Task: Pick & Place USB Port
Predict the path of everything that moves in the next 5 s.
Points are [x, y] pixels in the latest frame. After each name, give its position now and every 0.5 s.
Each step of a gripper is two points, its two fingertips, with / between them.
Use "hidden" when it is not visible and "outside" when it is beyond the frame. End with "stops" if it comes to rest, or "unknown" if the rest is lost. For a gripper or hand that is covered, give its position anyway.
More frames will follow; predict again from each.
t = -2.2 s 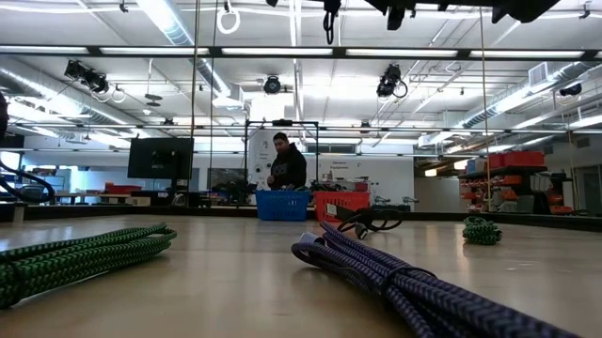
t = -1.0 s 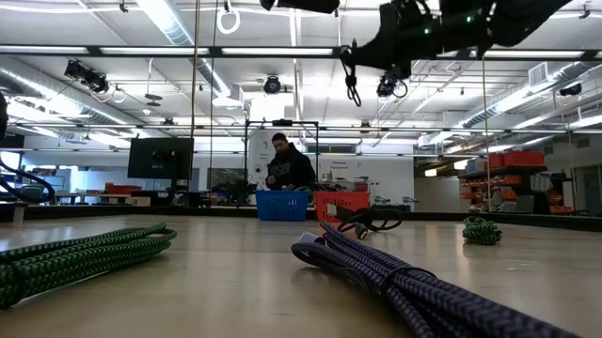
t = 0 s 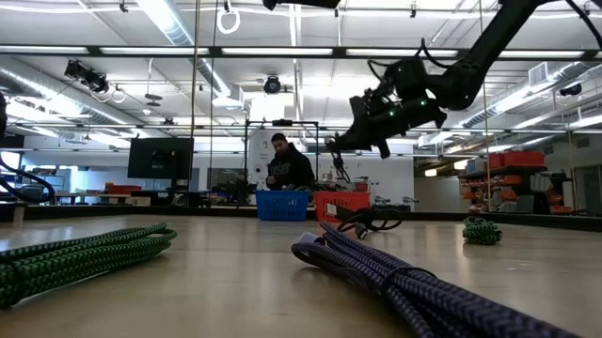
black coiled USB cable: [338, 158] [342, 174] [342, 175] [340, 194] [340, 194] [340, 194] [340, 194] hidden hidden hidden hidden
short black USB cable: [365, 221] [365, 221] [365, 221] [365, 221] [365, 221] [365, 221] [365, 221] [365, 221] [368, 224] [347, 205] [334, 139]
robot's left gripper: [338, 2]/outside [338, 3]/outside [338, 3]/outside [338, 3]/outside [319, 45]/[320, 38] [324, 112]/[327, 109] [339, 152]/[343, 151] [345, 194]/[350, 194] [352, 230]/[358, 231] [342, 225]/[343, 225] [319, 107]/[319, 107]
robot's right gripper: [334, 144]/[334, 145] [340, 160]/[340, 160] [339, 163]/[340, 164] [336, 160]/[341, 164] [316, 136]/[318, 145] [311, 89]/[311, 99] [363, 90]/[362, 97] [365, 81]/[366, 86] [363, 74]/[363, 80] [365, 82]/[366, 87] [364, 82]/[365, 87]

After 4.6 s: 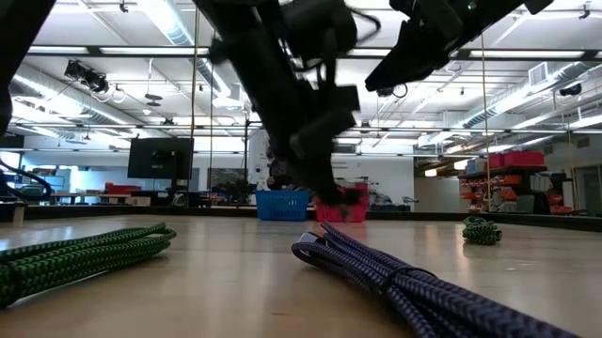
short black USB cable: [341, 200] [332, 123] [323, 47] [323, 21] [320, 28] [322, 44] [337, 76] [348, 116] [333, 157] [342, 175] [338, 183]
robot's left gripper: [335, 206]/[335, 206] [314, 84]/[314, 84] [307, 54]/[308, 54] [319, 23]/[319, 23] [319, 23]/[319, 23] [315, 29]/[320, 29] [309, 34]/[315, 35] [314, 31]/[319, 31] [321, 33]/[326, 32] [319, 39]/[323, 39] [318, 41]/[322, 40]
robot's right gripper: [367, 86]/[367, 90] [362, 80]/[363, 85] [337, 38]/[341, 45] [324, 7]/[327, 18] outside/[322, 7] [321, 19]/[321, 19] [331, 68]/[331, 68] [343, 95]/[343, 95] [328, 143]/[328, 143] [334, 158]/[334, 158] [329, 174]/[329, 174]

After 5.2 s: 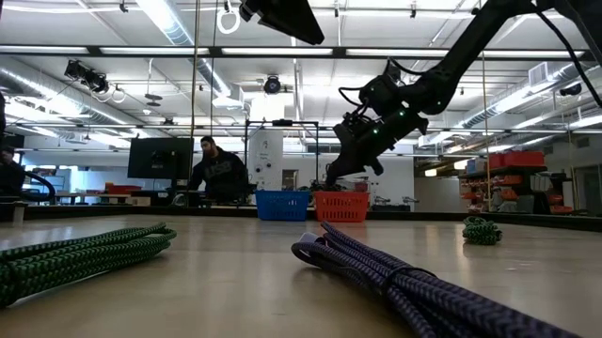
green braided cable: [482, 231] [482, 231] [482, 231] [482, 231] [482, 231] [482, 231] [482, 231] [482, 231] [482, 231] [482, 232] [501, 229]
robot's left gripper: [318, 41]/[322, 40] [318, 41]/[322, 40] [317, 43]/[321, 41] [316, 46]/[320, 45] [303, 58]/[306, 58] [298, 62]/[302, 63] stops
robot's right gripper: [328, 174]/[328, 174] [328, 173]/[332, 175] [332, 171]/[341, 175] [329, 167]/[337, 172] [345, 122]/[349, 129] [434, 172]/[436, 175] [463, 195]/[466, 196] [465, 205]/[468, 206] [471, 207]/[473, 208] [473, 215]/[475, 215] [468, 227]/[470, 226]

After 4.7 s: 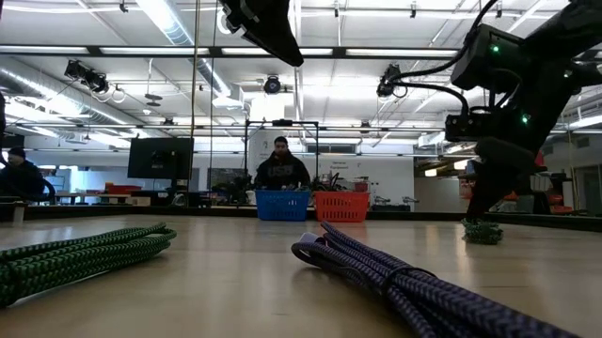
green braided cable: [482, 232] [513, 227] [499, 172] [389, 59] [299, 8] hidden hidden hidden hidden hidden hidden
robot's left gripper: [298, 63]/[301, 63] [298, 63]/[301, 63] [298, 63]/[301, 63] [341, 26]/[345, 24] outside outside outside outside outside outside outside
robot's right gripper: [468, 219]/[471, 217] [466, 228]/[466, 228] [439, 177]/[439, 177] [386, 21]/[386, 21] outside outside outside outside outside outside outside

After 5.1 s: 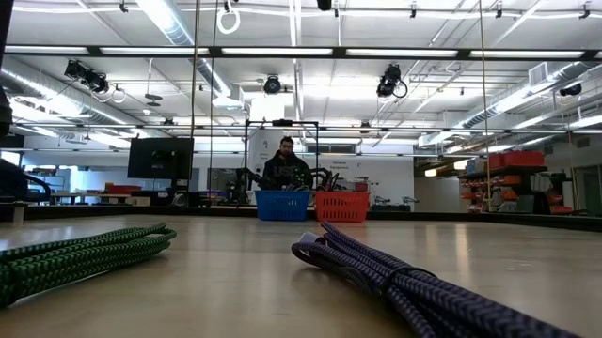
green braided cable: hidden hidden [378, 8] [345, 43] [303, 103] [293, 141] [286, 169] [285, 185] [288, 187] stops
robot's left gripper: outside outside outside [346, 52]/[347, 51] [311, 93]/[312, 93] [300, 127]/[301, 127] [289, 158]/[290, 158] [282, 176]/[283, 176] [277, 181]/[283, 181] [284, 163]/[295, 160] [207, 118]/[211, 106]
robot's right gripper: outside outside outside outside outside [371, 13]/[368, 21] [372, 20]/[369, 28] [372, 20]/[369, 28] [372, 21]/[369, 30] [374, 28]/[371, 37] [374, 31]/[371, 39]

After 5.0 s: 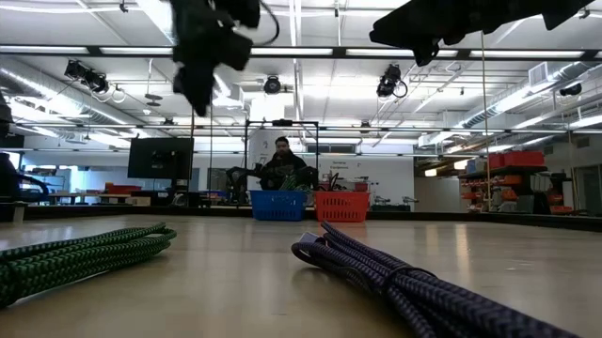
robot's left gripper: [207, 118]/[211, 106] [105, 63]/[109, 48] outside outside outside outside outside outside outside outside outside
robot's right gripper: [374, 31]/[371, 39] [374, 33]/[371, 40] [377, 42]/[374, 48] [376, 46]/[373, 51] [375, 45]/[372, 51] [376, 48]/[373, 53] [377, 49]/[373, 54] [377, 50]/[374, 55] [377, 50]/[374, 55] [377, 51]/[374, 56] [376, 58]/[374, 63]

